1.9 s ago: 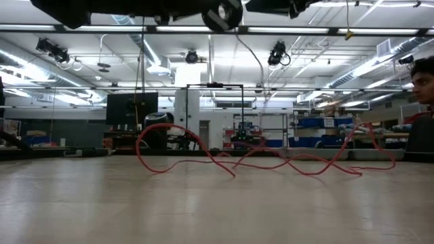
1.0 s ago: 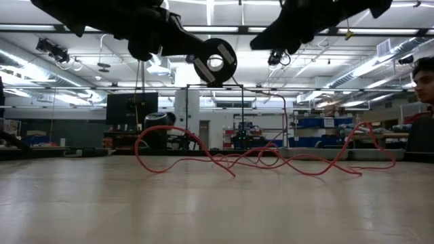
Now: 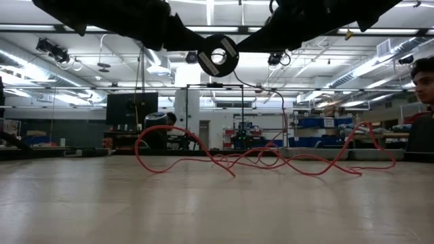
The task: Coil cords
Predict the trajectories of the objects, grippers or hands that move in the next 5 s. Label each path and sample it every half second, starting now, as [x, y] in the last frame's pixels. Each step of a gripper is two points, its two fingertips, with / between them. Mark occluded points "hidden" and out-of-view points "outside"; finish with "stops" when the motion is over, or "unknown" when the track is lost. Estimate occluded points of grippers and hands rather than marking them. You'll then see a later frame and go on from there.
black spool: [218, 56] [218, 53] [219, 51] [221, 44] [224, 46] [226, 50] [222, 38] [219, 31] [217, 30] [216, 27] [216, 25]
robot's left gripper: [212, 46]/[212, 46] [212, 45]/[212, 45] [213, 42]/[213, 42] [215, 33]/[215, 33] [213, 35]/[213, 34] [204, 29]/[204, 28] [203, 37]/[204, 36] [207, 22]/[207, 20] stops
robot's right gripper: [238, 46]/[237, 47] [235, 34]/[235, 34] [235, 36]/[234, 37] [235, 37]/[234, 38] [235, 42]/[235, 42] [238, 50]/[238, 50] [234, 37]/[234, 37] [231, 23]/[231, 23] [233, 5]/[233, 7] [253, 44]/[253, 45] [248, 71]/[249, 71]

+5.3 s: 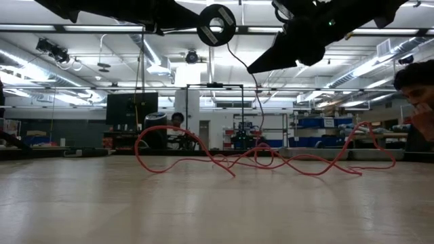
black spool: [216, 25] [216, 24] [217, 18] [214, 33] [212, 45] [211, 48] [214, 31] [215, 29] [212, 44] [213, 40] [216, 25]
red cord: [261, 144] [261, 144] [261, 142] [260, 139] [259, 135] [257, 131] [259, 132] [261, 141] [267, 136] [263, 130] [259, 136]
robot's left gripper: [205, 22]/[205, 22] [206, 22]/[206, 22] [207, 14]/[207, 14] [205, 22]/[205, 22] [200, 49]/[200, 49] [196, 48]/[196, 48] [195, 4]/[195, 4] [200, 13]/[200, 13] [196, 49]/[196, 49] [198, 33]/[198, 33] [198, 25]/[198, 25]
robot's right gripper: [248, 70]/[249, 70] [247, 67]/[247, 65] [243, 63]/[243, 62] [244, 61]/[244, 61] [245, 13]/[245, 13] outside [227, 19]/[227, 19] [249, 72]/[249, 72] outside outside [231, 32]/[231, 32]

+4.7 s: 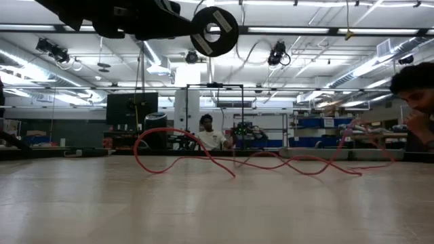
black spool: [214, 32] [216, 21] [215, 29] [214, 37] [215, 12] hidden hidden hidden hidden hidden [204, 59]
red cord: [259, 129] [258, 140] [265, 138] [272, 136] [261, 130] [257, 133] [255, 137] [256, 141] [265, 141] [277, 141] [290, 139]
robot's left gripper: [197, 29]/[197, 29] [199, 18]/[199, 18] [200, 20]/[200, 20] [199, 35]/[199, 35] [196, 11]/[196, 11] outside outside outside outside [200, 38]/[200, 38] [182, 70]/[182, 70]
robot's right gripper: outside [240, 64]/[240, 64] [283, 67]/[283, 67] outside outside [213, 36]/[213, 36] [218, 68]/[218, 68] [246, 74]/[246, 74] [284, 78]/[284, 78] [318, 67]/[317, 68] [364, 23]/[363, 24]

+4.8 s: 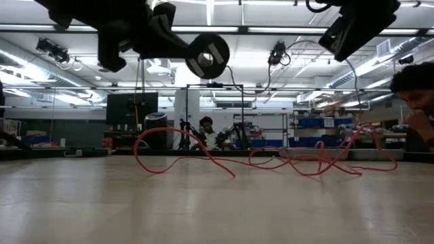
black spool: [207, 56] [200, 65] [194, 74] [190, 63] [182, 66] [173, 81] [171, 84] [176, 66] [190, 8] hidden hidden
red cord: [283, 141] [299, 137] [315, 134] [318, 134] [316, 134] [309, 130] [302, 119] [287, 110] [260, 110] [247, 129] [242, 139]
robot's left gripper: [192, 56]/[192, 56] [173, 79]/[173, 80] [177, 73]/[177, 73] [175, 62]/[175, 62] [169, 67]/[169, 67] [159, 81]/[159, 81] [157, 83]/[157, 83] [151, 75]/[151, 75] outside outside outside
robot's right gripper: [341, 58]/[340, 59] outside [341, 14]/[340, 15] [361, 30]/[361, 30] outside outside outside outside outside [255, 41]/[255, 41] [262, 12]/[257, 21]

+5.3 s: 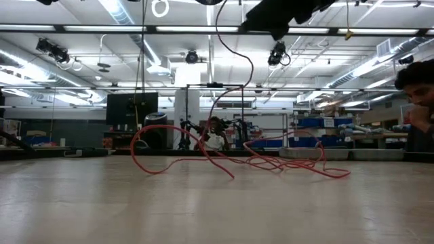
black spool: [209, 0] hidden hidden hidden [203, 5] [211, 17] [224, 15] [223, 30] [220, 42] [220, 37] [220, 25]
red cord: [241, 139] [241, 138] [243, 139] [245, 140] [243, 142] [243, 143] [244, 144] [245, 143] [250, 141] stops
robot's left gripper: outside outside outside outside outside [188, 20]/[188, 20] [206, 15]/[206, 15] [206, 33]/[206, 33] [201, 46]/[201, 46] [199, 37]/[199, 37] [203, 28]/[203, 28]
robot's right gripper: [248, 17]/[243, 25] [231, 41]/[229, 47] [234, 51]/[233, 52] [230, 49]/[230, 49] [220, 35]/[220, 35] [215, 15]/[215, 15] [217, 21]/[217, 21] [215, 15]/[215, 15] [250, 9]/[250, 9] [277, 21]/[276, 21] [244, 49]/[243, 49]

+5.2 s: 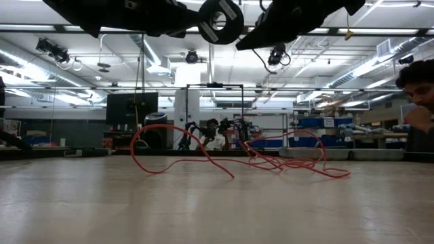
black spool: [220, 20] [221, 13] [221, 6] [221, 3] [220, 4] [221, 4] [223, 3] [225, 2] [226, 6] [226, 22] [226, 22]
robot's left gripper: [203, 18]/[203, 18] [204, 9]/[204, 9] [202, 3]/[202, 3] outside outside outside outside outside outside [203, 17]/[203, 17] [205, 15]/[205, 15]
robot's right gripper: [238, 46]/[237, 46] [243, 61]/[241, 63] [249, 57]/[246, 60] [253, 58]/[250, 61] [257, 63]/[254, 66] [255, 62]/[254, 62] [247, 60]/[247, 60] [230, 68]/[230, 68] [215, 36]/[215, 36] [212, 26]/[212, 26] [208, 22]/[208, 22]

